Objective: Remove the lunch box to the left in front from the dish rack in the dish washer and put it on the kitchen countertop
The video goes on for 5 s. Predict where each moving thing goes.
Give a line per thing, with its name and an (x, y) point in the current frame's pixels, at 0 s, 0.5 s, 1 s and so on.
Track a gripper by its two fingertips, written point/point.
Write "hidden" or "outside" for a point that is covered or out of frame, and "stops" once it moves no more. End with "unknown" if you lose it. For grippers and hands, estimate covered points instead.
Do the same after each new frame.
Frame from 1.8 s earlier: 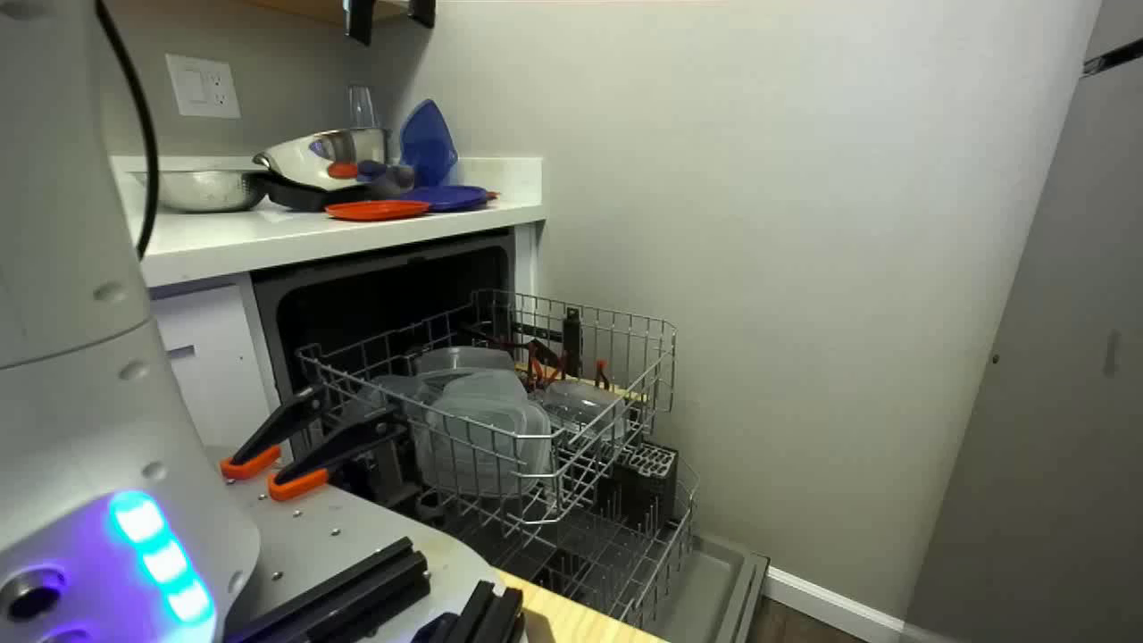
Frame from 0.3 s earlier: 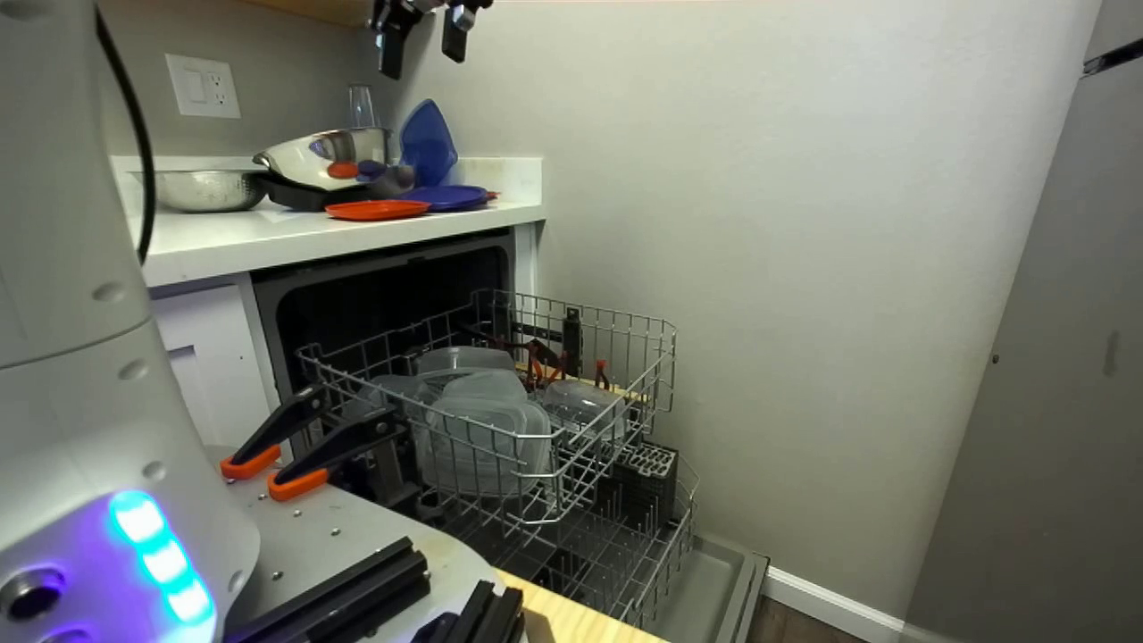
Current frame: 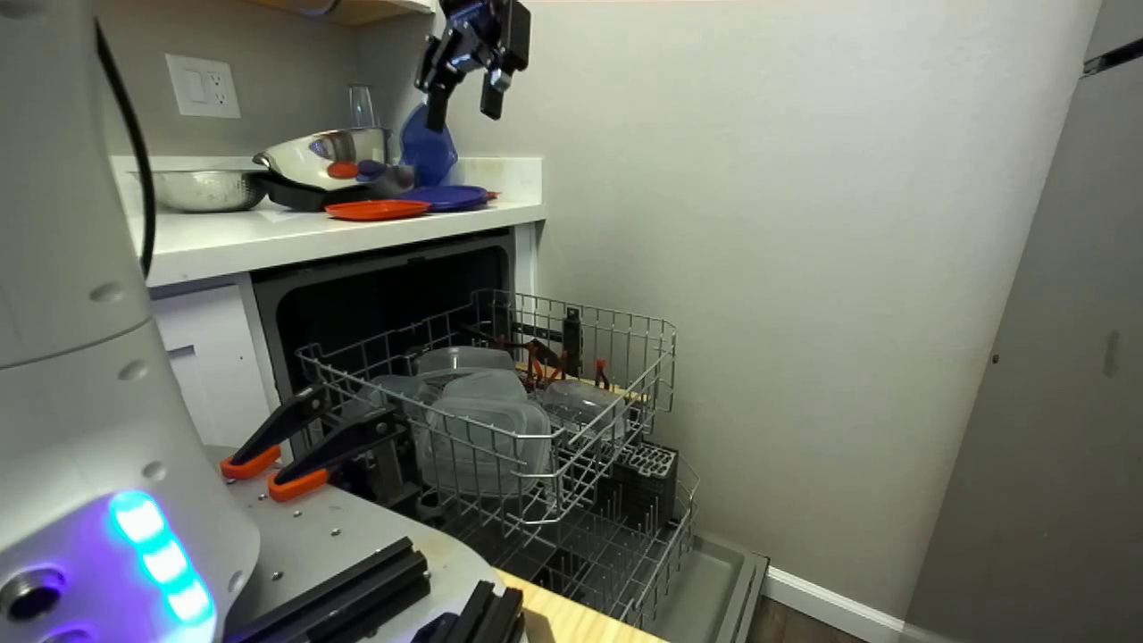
gripper: (489, 116)/(438, 131) (520, 190)/(475, 198) (529, 215)/(486, 221) (529, 215)/(486, 221) (533, 231)/(491, 235) (551, 294)/(511, 294) (569, 326)/(530, 325) (591, 353)/(554, 351) (597, 361)/(566, 359) stops

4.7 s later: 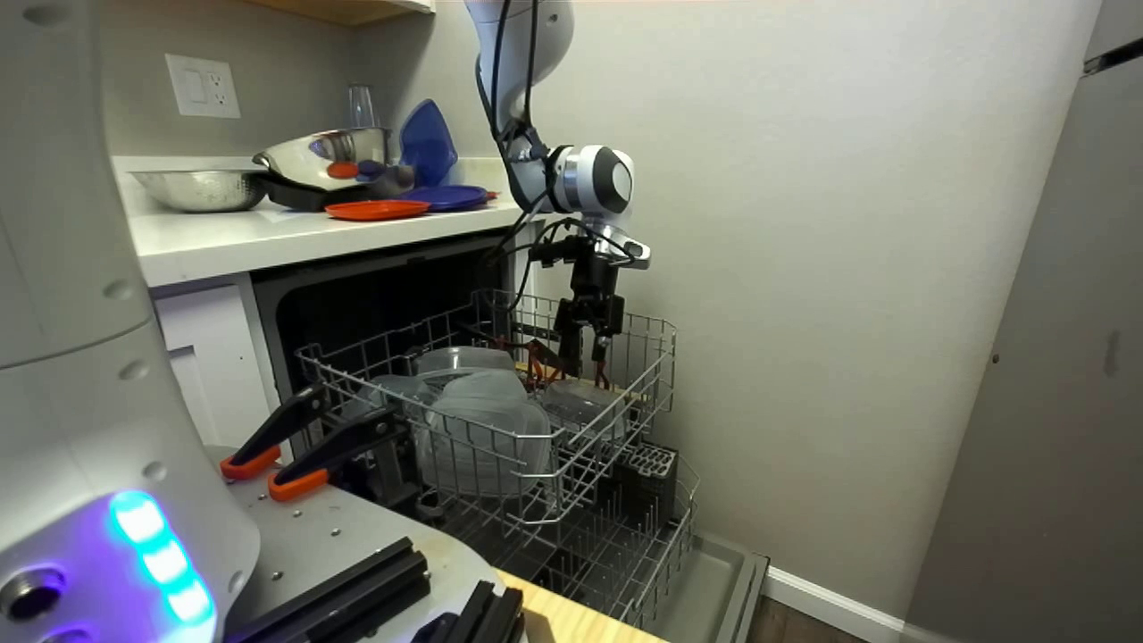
gripper: (598, 361)/(567, 360) (597, 362)/(566, 360) (564, 371)/(539, 356) (520, 364)/(500, 343) (486, 357)/(465, 336) (479, 358)/(457, 338) (482, 360)/(460, 341) (472, 375)/(456, 354) (469, 375)/(458, 353) (448, 381)/(441, 354) (430, 381)/(423, 349)

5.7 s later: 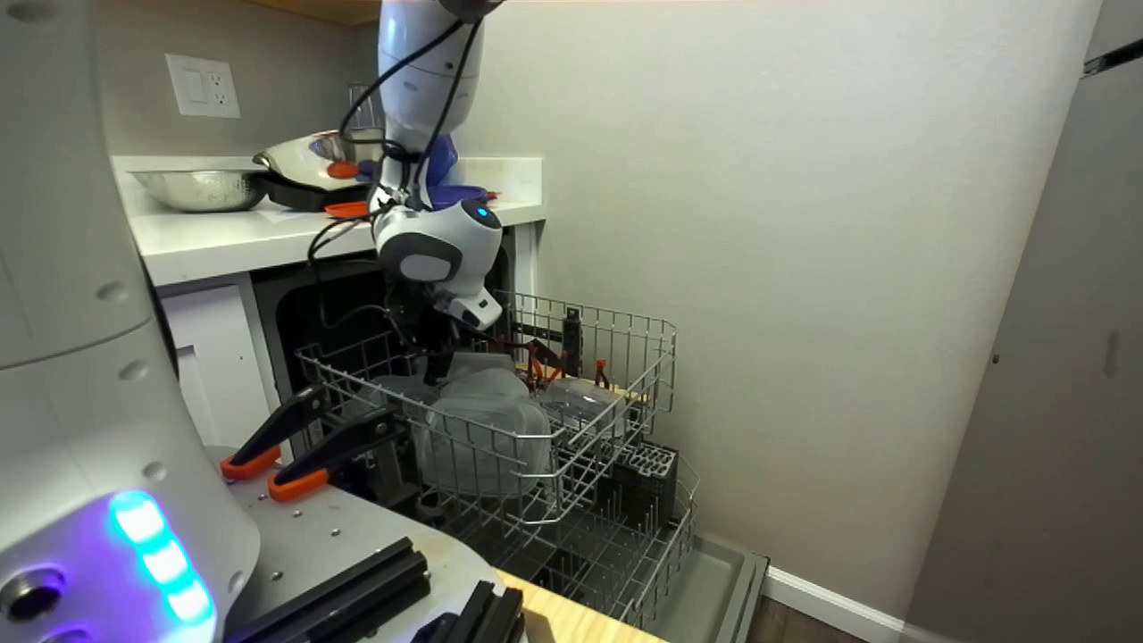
gripper: (427, 381)/(420, 348) (443, 379)/(434, 347) (449, 379)/(440, 347) (461, 364)/(455, 330) (497, 347)/(495, 312) (497, 360)/(496, 323) (486, 365)/(485, 328) (464, 374)/(463, 336) (449, 381)/(448, 343) (465, 368)/(464, 330) (449, 376)/(447, 338)

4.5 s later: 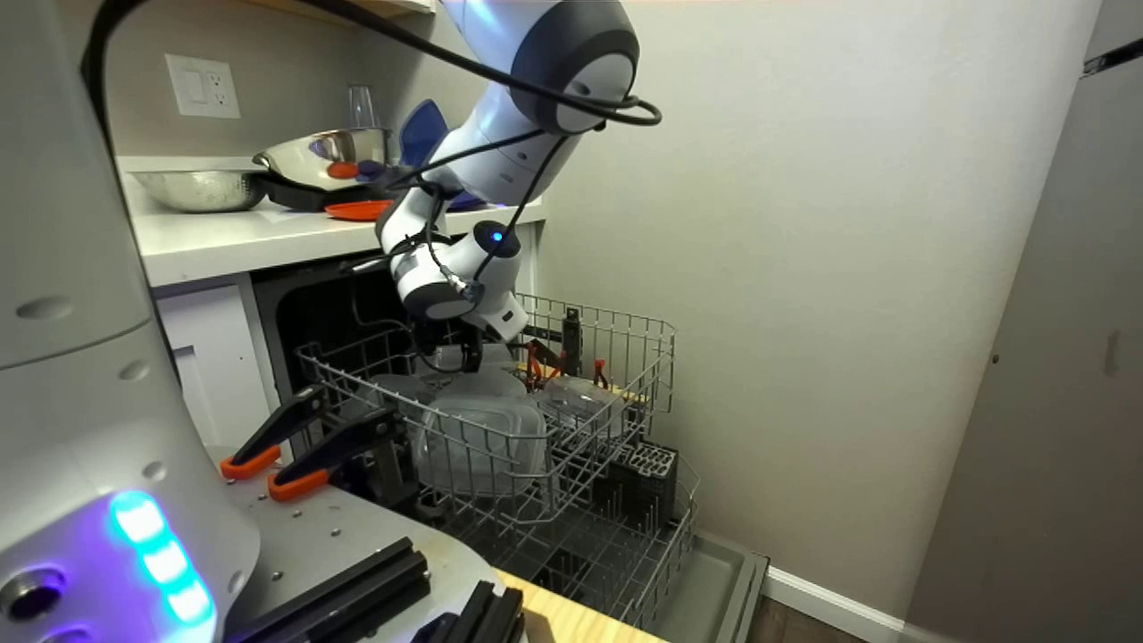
clear plastic lunch box: (464, 377) (464, 377) (463, 373) (460, 365) (456, 356) (455, 354) (454, 355) (454, 355) (462, 340) (471, 326) (473, 321)
gripper: (465, 368)/(464, 330) (449, 376)/(448, 337) (447, 376)/(445, 338) (452, 370)/(448, 332) (459, 341)/(453, 303) (451, 333)/(445, 293) (439, 336)/(434, 300) (434, 333)/(431, 317) (446, 317)/(445, 314) (455, 291)/(455, 289) (471, 277)/(471, 274)

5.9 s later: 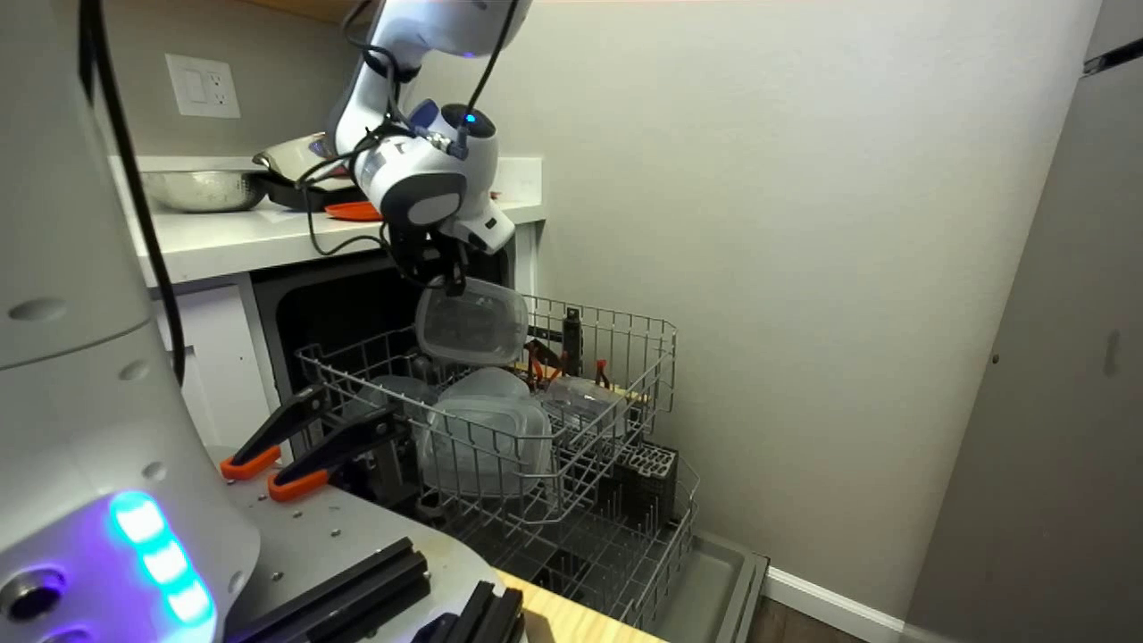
clear plastic lunch box: (471, 321) (455, 313) (433, 308) (424, 283) (396, 230) (380, 198) (382, 184) (396, 177) (402, 181) (403, 195) (402, 203)
gripper: (448, 287)/(448, 284) (429, 275)/(429, 273) (410, 274)/(410, 272) (403, 248)/(403, 247) (377, 208)/(378, 208) (352, 187)/(353, 189) (358, 189)/(359, 191) (379, 170)/(380, 173) (405, 165)/(406, 166) (418, 178)/(420, 179) (422, 183)/(424, 184)

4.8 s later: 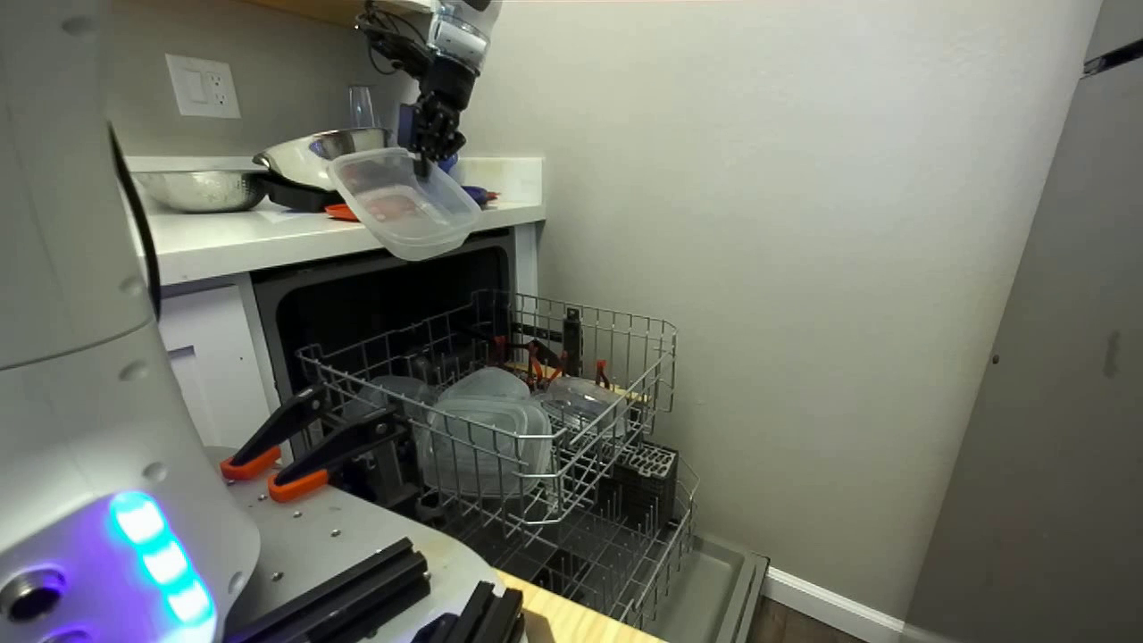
clear plastic lunch box: (404, 204) (400, 203) (397, 202) (348, 169) (320, 153) (326, 160) (317, 159) (300, 162) (286, 157) (287, 155) (286, 166)
gripper: (419, 181)/(422, 182) (421, 183)/(424, 184) (421, 183)/(424, 184) (364, 151)/(366, 153) (350, 149)/(352, 152) (348, 149)/(350, 150) (342, 147)/(344, 148) (318, 150)/(320, 151) (299, 140)/(300, 141) (298, 136)/(299, 137) (288, 152)/(289, 153)

